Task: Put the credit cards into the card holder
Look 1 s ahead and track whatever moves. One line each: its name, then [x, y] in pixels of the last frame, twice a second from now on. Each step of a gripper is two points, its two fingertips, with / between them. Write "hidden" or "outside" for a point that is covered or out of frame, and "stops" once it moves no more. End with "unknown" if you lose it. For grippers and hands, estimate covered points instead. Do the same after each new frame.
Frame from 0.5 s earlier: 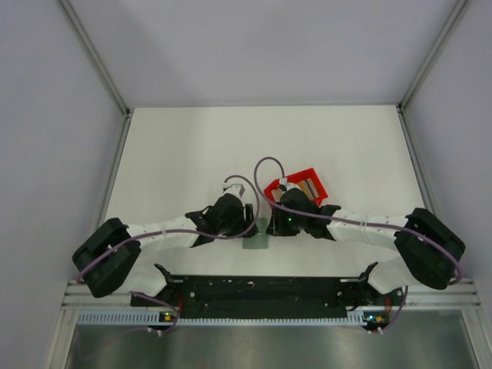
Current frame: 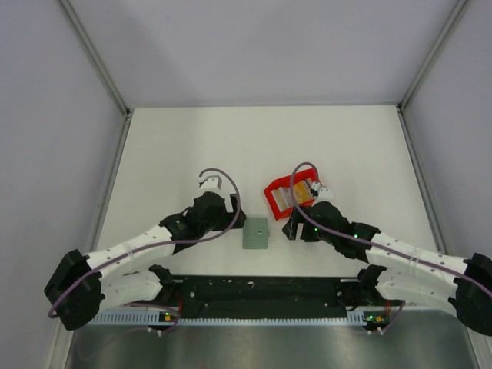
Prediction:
robot's left gripper: [220, 218]/[244, 216] [195, 212]/[219, 205] [186, 207]/[211, 200]
robot's right gripper: [284, 228]/[304, 228] [335, 203]/[362, 213] [360, 197]/[386, 209]

